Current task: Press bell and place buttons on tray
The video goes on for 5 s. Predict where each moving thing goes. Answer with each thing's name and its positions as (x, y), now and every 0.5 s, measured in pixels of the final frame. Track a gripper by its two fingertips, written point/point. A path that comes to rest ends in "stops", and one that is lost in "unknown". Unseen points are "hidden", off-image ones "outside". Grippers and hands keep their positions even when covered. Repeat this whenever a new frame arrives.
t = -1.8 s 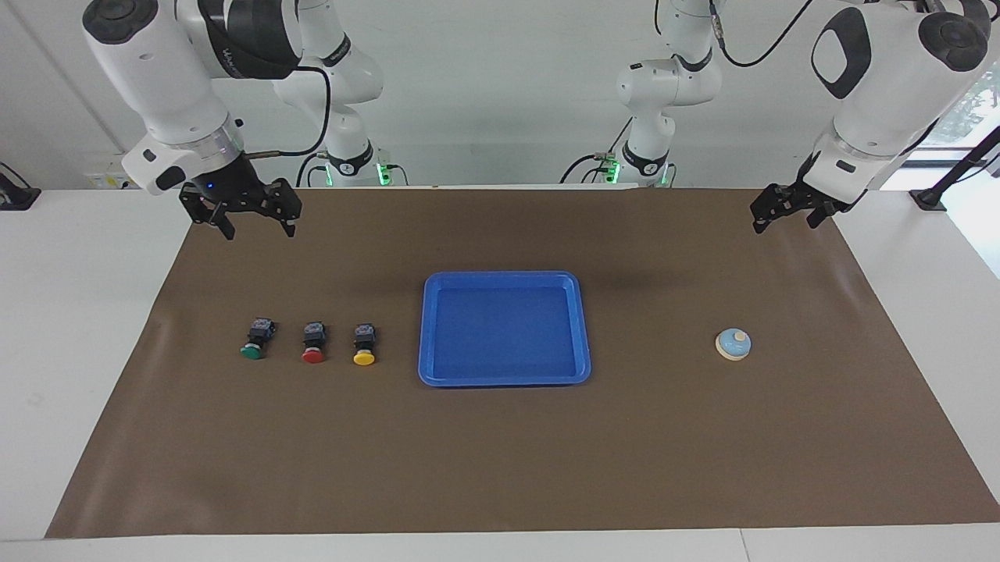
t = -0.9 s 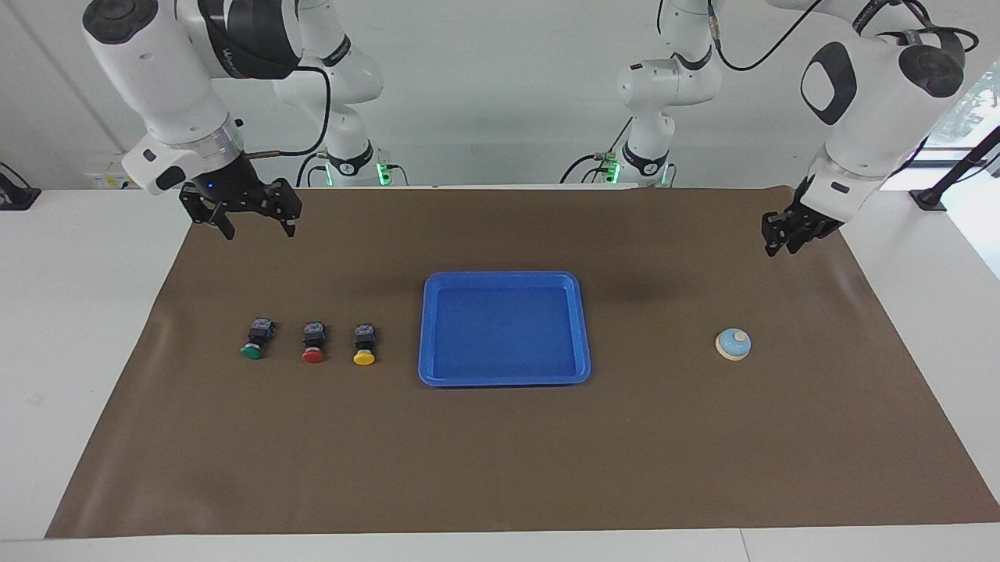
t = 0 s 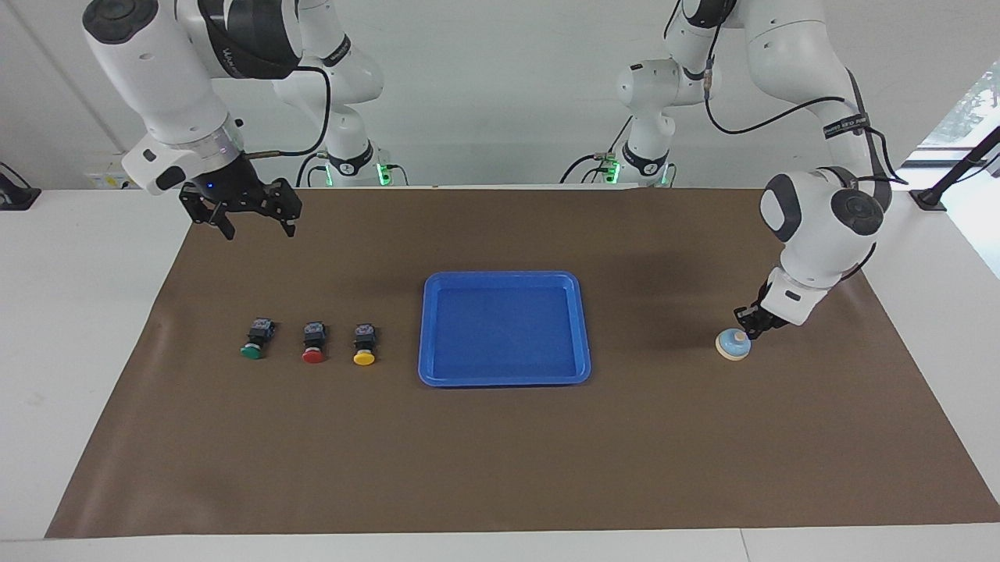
green push button: (256, 339) (256, 339) (256, 339) (256, 339) (256, 339) (257, 339) (259, 341) (262, 342) (322, 332) (436, 313) (472, 324)
robot's left gripper: (754, 342)/(754, 342) (744, 349)/(745, 349) (756, 301)/(776, 299) (751, 249)/(800, 245) (756, 235)/(806, 231) (757, 226)/(807, 222) stops
robot's right gripper: (233, 234)/(289, 232) (233, 234)/(289, 232) (233, 234)/(289, 232) (229, 237)/(286, 230) (219, 292)/(272, 288) (229, 337)/(275, 334) (237, 334)/(280, 331) (253, 336)/(275, 335) (294, 331)/(314, 331) (444, 298)/(463, 301) (464, 313)/(484, 317)

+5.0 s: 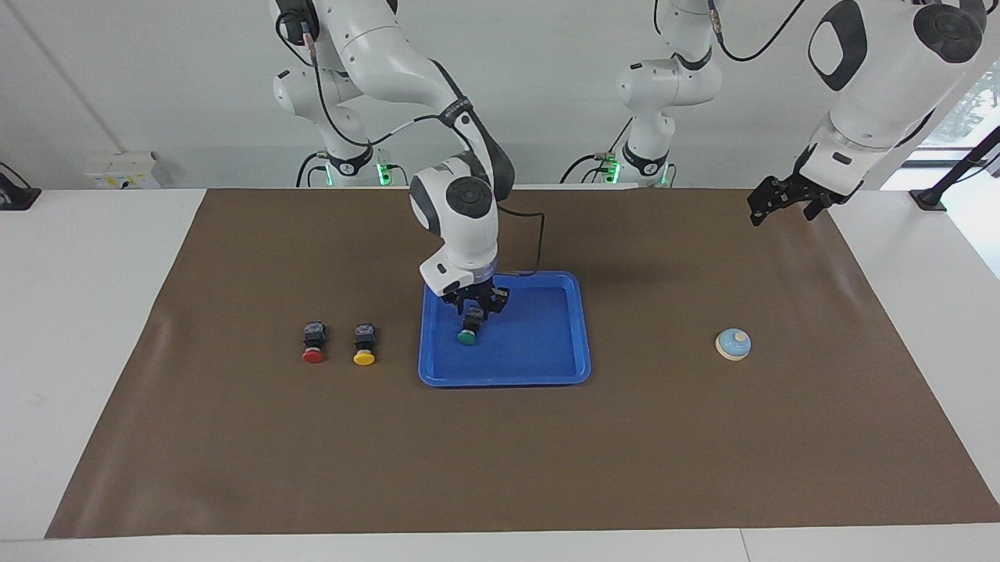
red push button: (312, 342) (312, 342) (312, 342) (312, 342) (312, 342) (314, 343) (317, 347) (427, 316) (495, 321) (513, 336) (512, 339)
robot's right gripper: (463, 313)/(485, 317) (424, 318)/(466, 326) (325, 331)/(371, 333) (283, 339)/(329, 338) (288, 341)/(333, 334) (301, 342)/(334, 337) (307, 348)/(326, 345) (417, 311)/(438, 312) (507, 319)/(526, 321) (503, 331)/(526, 334) (458, 330)/(502, 338)

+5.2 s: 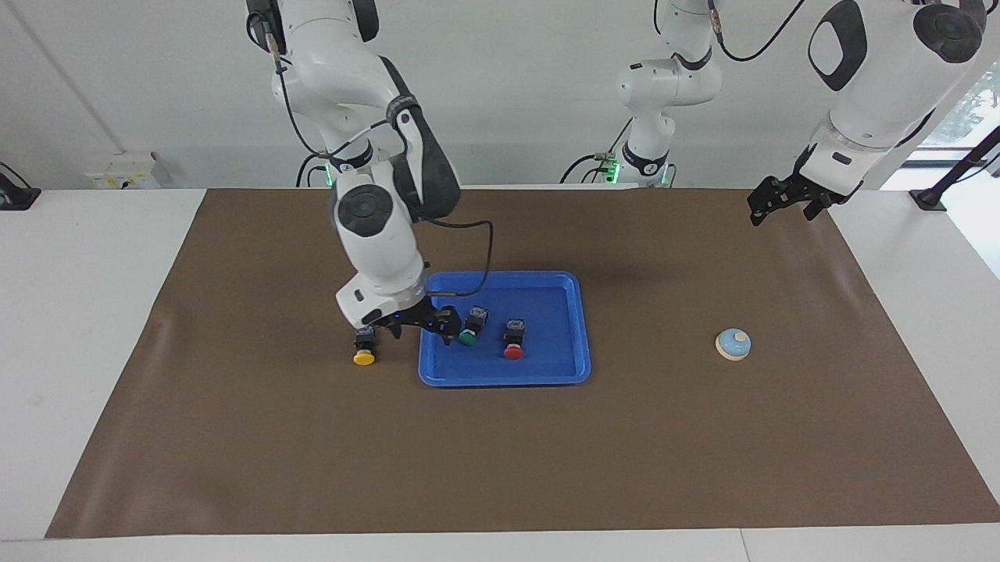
yellow push button: (364, 343) (364, 343) (364, 343) (365, 344) (393, 338) (452, 324) (520, 314) (545, 317) stops
robot's right gripper: (397, 335)/(443, 341) (342, 349)/(387, 343) (345, 345)/(387, 335) (350, 348)/(386, 340) (368, 343)/(387, 339) (461, 312)/(480, 312) (537, 302)/(555, 303) (527, 308)/(556, 309) (470, 308)/(518, 310) (325, 265)/(381, 265) (263, 246)/(318, 246)

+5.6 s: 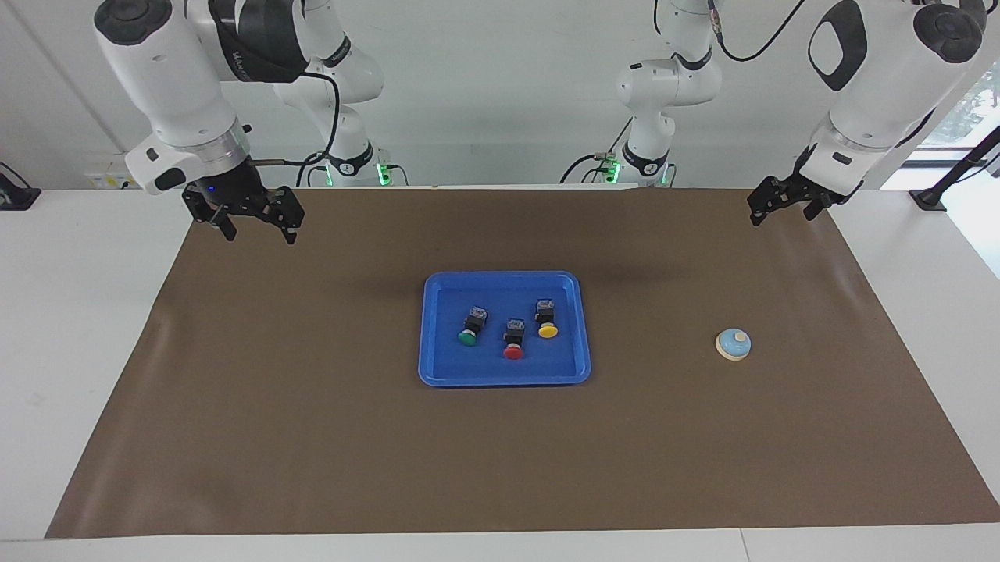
robot's left gripper: (761, 226)/(811, 221) (761, 226)/(811, 221) (761, 225)/(811, 221) (773, 235)/(804, 232) (782, 241)/(783, 240) (757, 328)/(758, 328) (748, 351)/(748, 351) (746, 349)/(746, 349) (754, 291)/(784, 288) (751, 232)/(799, 228) (753, 227)/(802, 223)
robot's right gripper: (233, 236)/(289, 239) (199, 237)/(255, 239) (203, 223)/(261, 224) stops

